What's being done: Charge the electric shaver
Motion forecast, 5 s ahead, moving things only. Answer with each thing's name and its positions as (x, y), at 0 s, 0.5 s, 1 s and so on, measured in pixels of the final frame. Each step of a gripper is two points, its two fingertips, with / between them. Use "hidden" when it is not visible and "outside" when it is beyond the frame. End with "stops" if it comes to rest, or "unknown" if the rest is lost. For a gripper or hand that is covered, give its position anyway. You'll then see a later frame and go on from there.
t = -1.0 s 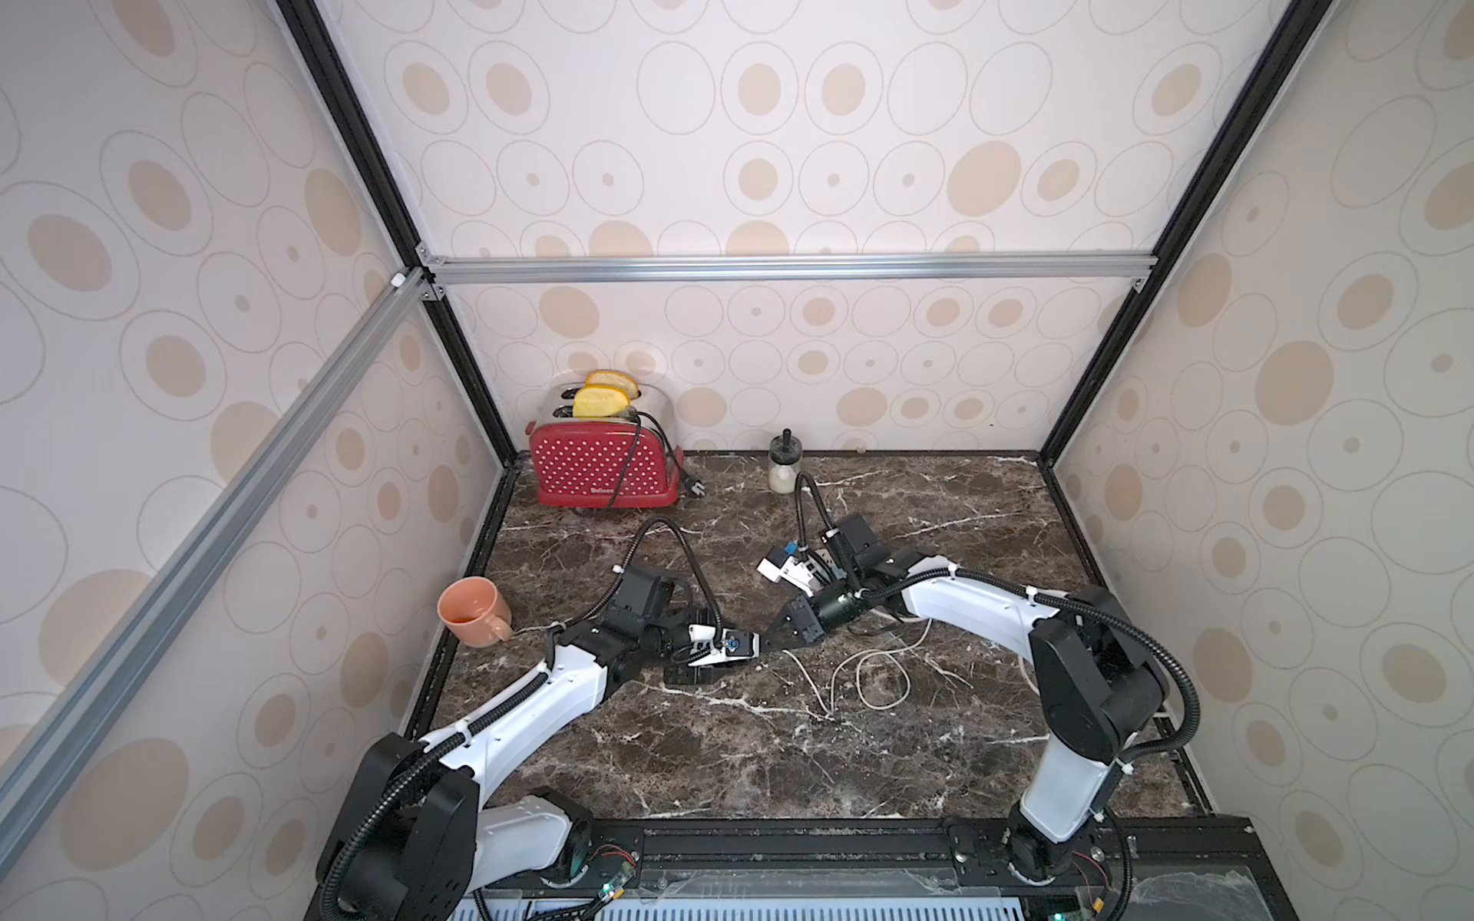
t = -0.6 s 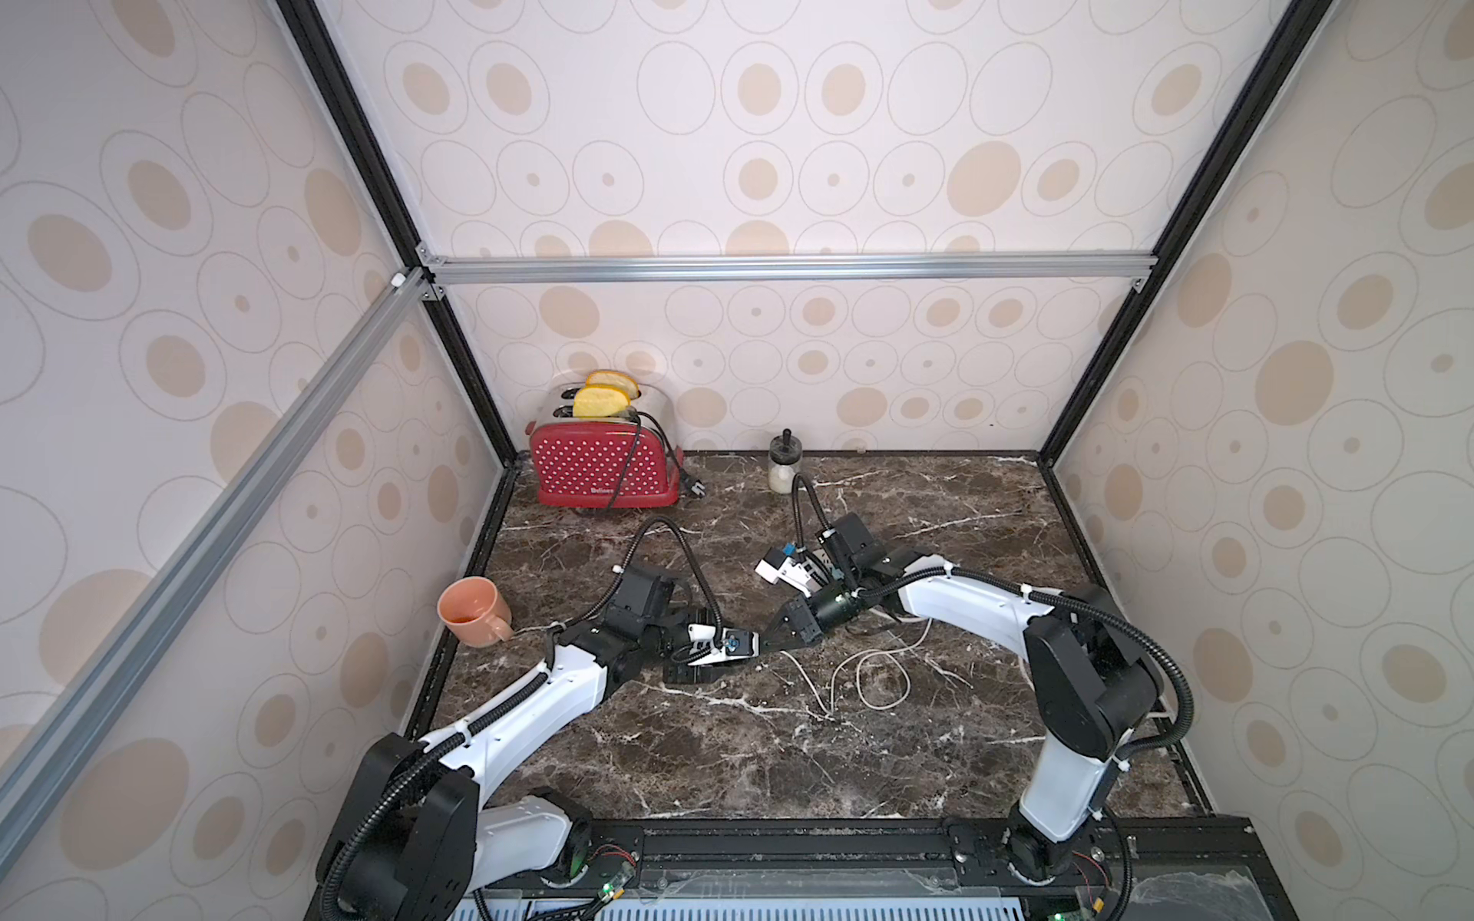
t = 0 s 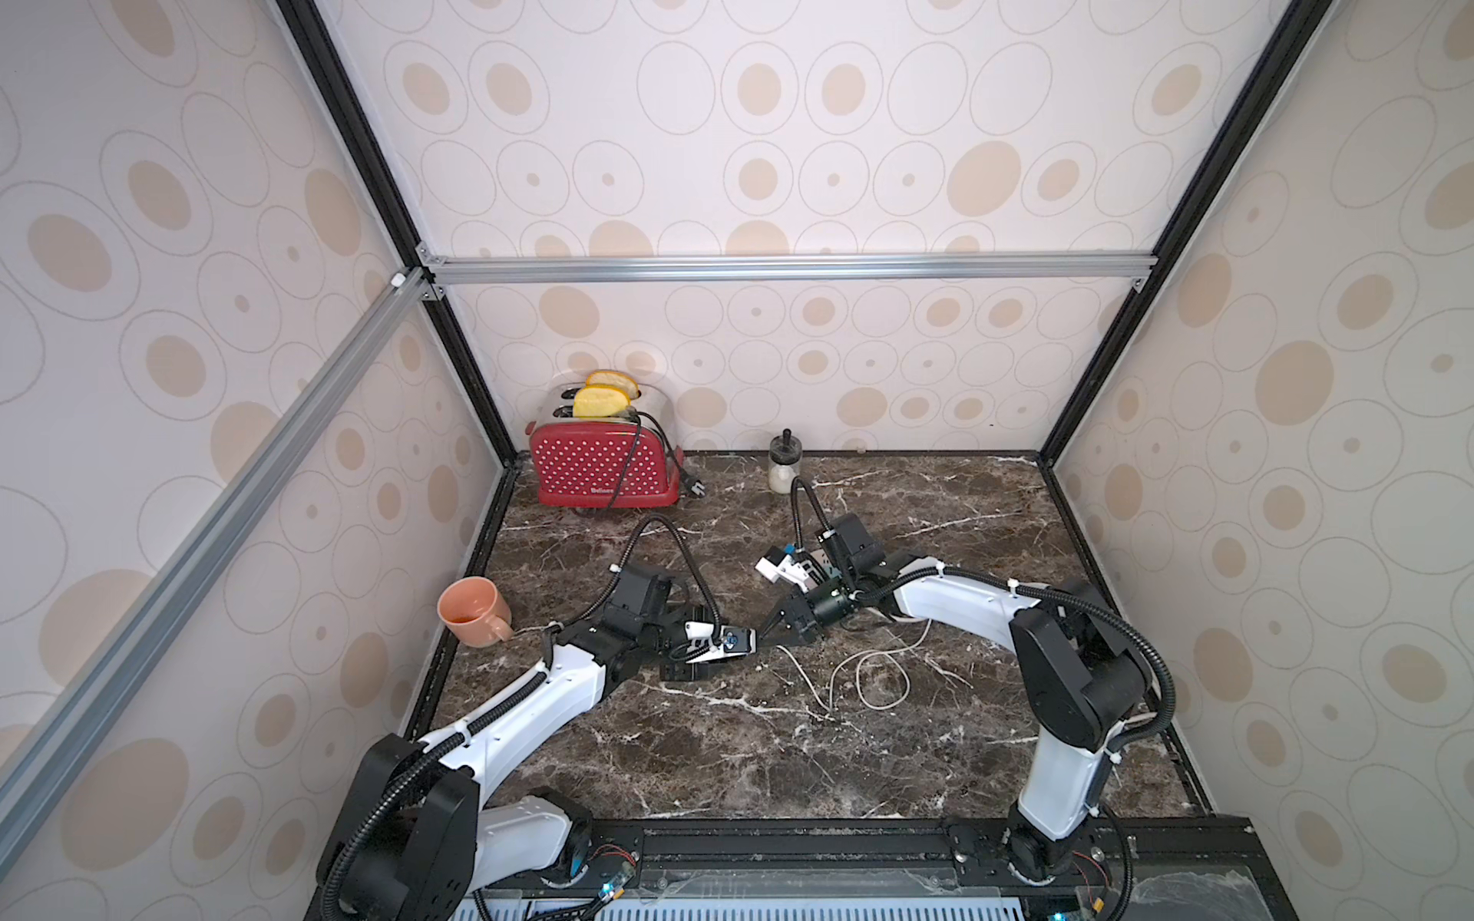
right gripper: (771, 640)/(767, 633) (774, 640)/(769, 633) (778, 640)/(774, 633) (778, 638)/(774, 631) (782, 636)/(777, 629) (778, 634)/(774, 627) (771, 633)/(766, 626) (777, 629)/(771, 621) (812, 603)/(804, 589) (862, 593)/(854, 575) (892, 593)/(886, 576)

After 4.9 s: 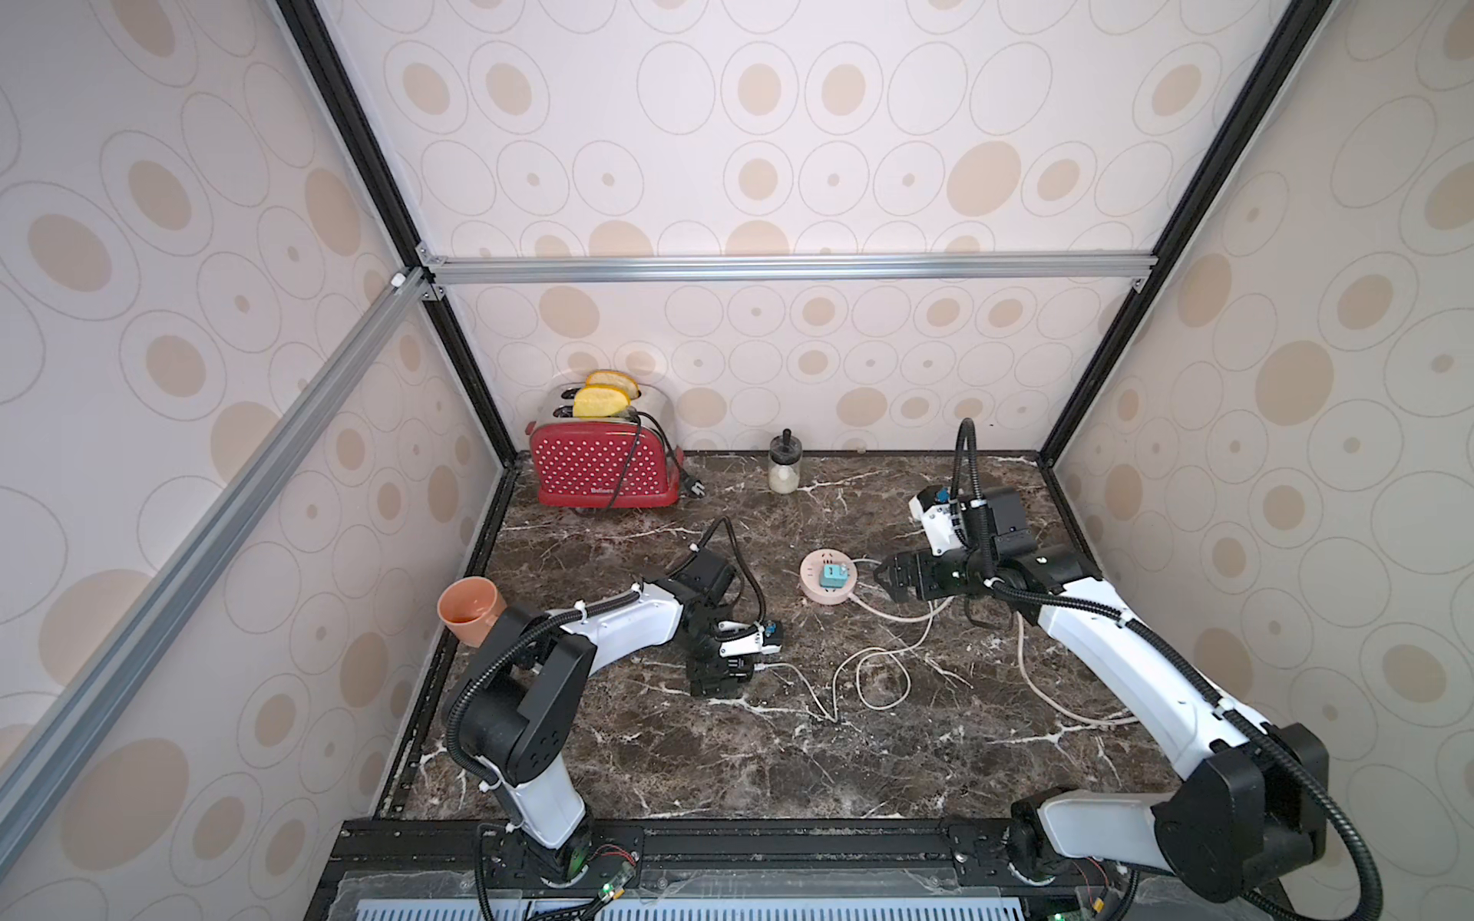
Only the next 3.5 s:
left gripper: (730, 684)/(742, 642) (689, 641)/(677, 618) (650, 603)/(616, 597) (617, 601)/(576, 599) (620, 601)/(578, 599) (601, 601)/(592, 599) (607, 601)/(587, 599) (617, 601)/(576, 599)
right gripper: (884, 592)/(875, 573) (920, 599)/(931, 587) (951, 606)/(980, 599) (951, 606)/(988, 603) (956, 603)/(993, 601) (972, 603)/(979, 601) (969, 603)/(986, 601) (958, 603)/(995, 601)

